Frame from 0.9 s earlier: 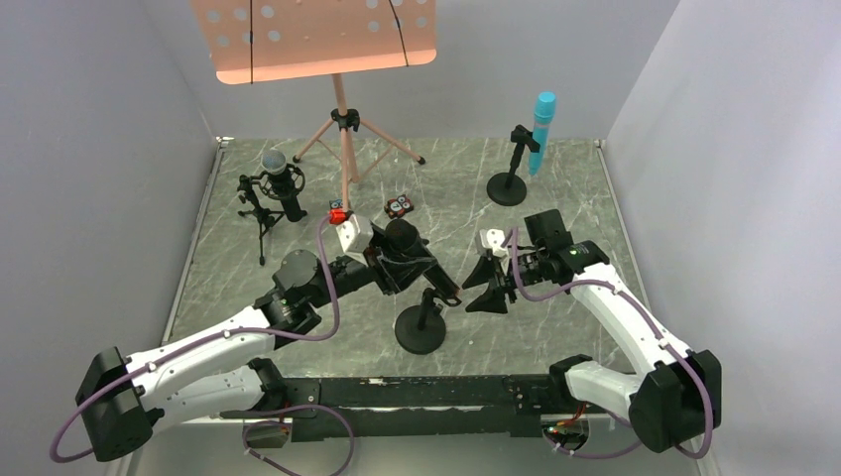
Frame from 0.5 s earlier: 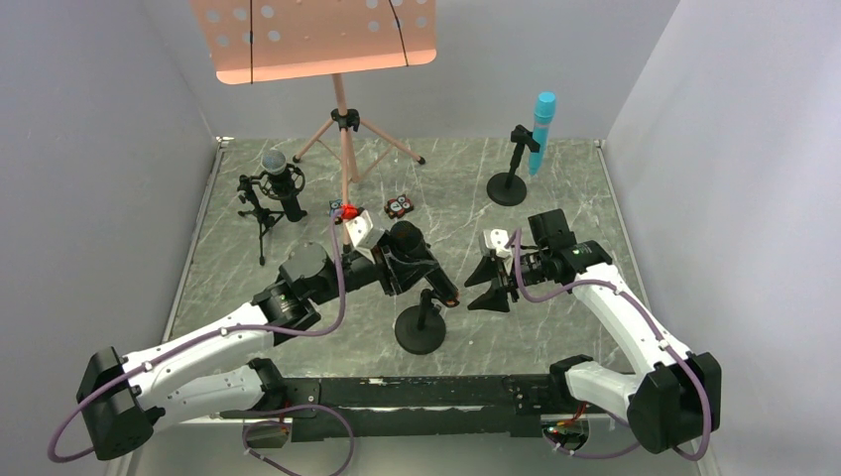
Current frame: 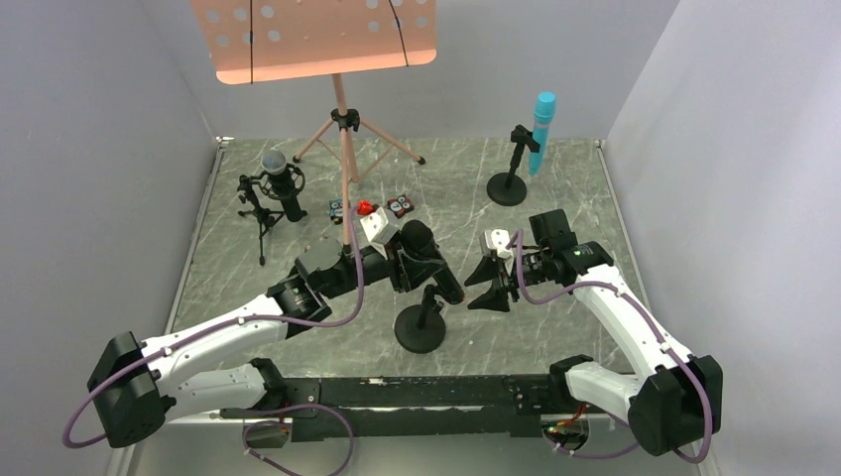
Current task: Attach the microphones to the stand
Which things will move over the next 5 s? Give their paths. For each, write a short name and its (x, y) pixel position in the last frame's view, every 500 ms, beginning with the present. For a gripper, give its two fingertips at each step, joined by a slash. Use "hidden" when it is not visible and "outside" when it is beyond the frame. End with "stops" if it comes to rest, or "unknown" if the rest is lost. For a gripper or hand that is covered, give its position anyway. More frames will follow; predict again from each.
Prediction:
black handheld microphone with orange end: (432, 264) (435, 270) (438, 275) (441, 288) (439, 291) (436, 292) (436, 292) (436, 292) (436, 291) (460, 275) (554, 218)
black round-base microphone stand: (420, 323) (419, 322) (419, 322) (419, 323) (417, 325) (417, 325) (417, 325) (417, 325) (417, 325) (439, 308) (534, 251)
robot's left gripper: (438, 249)/(446, 262) (438, 258)/(445, 271) (441, 265)/(448, 278) (443, 277)/(450, 290) (438, 280)/(445, 292) (404, 298)/(423, 322) (368, 286)/(392, 313) (357, 292)/(384, 313) stops
robot's right gripper: (468, 306)/(465, 284) (467, 305)/(464, 283) (467, 305)/(464, 283) (467, 305)/(464, 283) (467, 305)/(464, 283) (467, 306)/(464, 281) (458, 309)/(451, 270) (438, 310)/(434, 274) (434, 309)/(431, 284) (455, 291)/(455, 275) (541, 227)/(552, 217)

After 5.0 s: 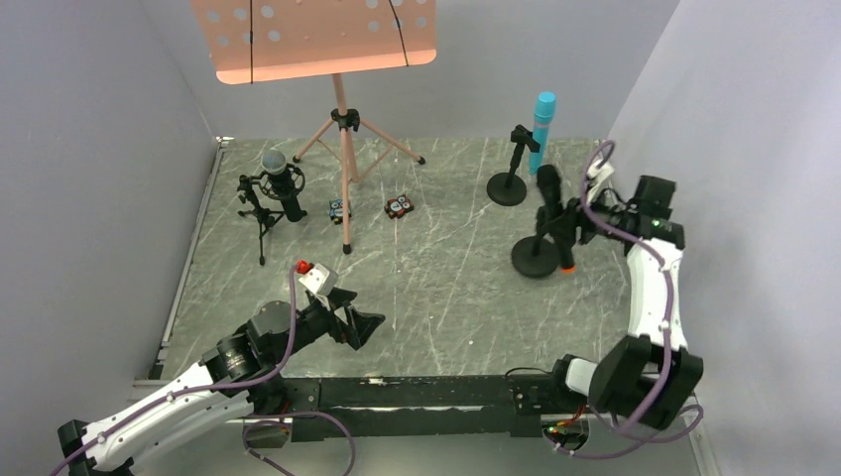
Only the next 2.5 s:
black handheld microphone with orange end: (556, 217) (582, 201) (609, 184) stops
black round-base microphone stand: (536, 250) (556, 228) (576, 206) stops
robot's left gripper: (357, 294)/(383, 315) (355, 293)/(381, 314) (356, 293)/(383, 314) (355, 273)/(385, 296) (303, 230)/(340, 238) (282, 222)/(322, 233)
robot's right gripper: (543, 226)/(554, 216) (584, 177)/(598, 174) (580, 170)/(603, 164) (598, 166)/(633, 156) (607, 166)/(652, 151) (585, 188)/(622, 190)

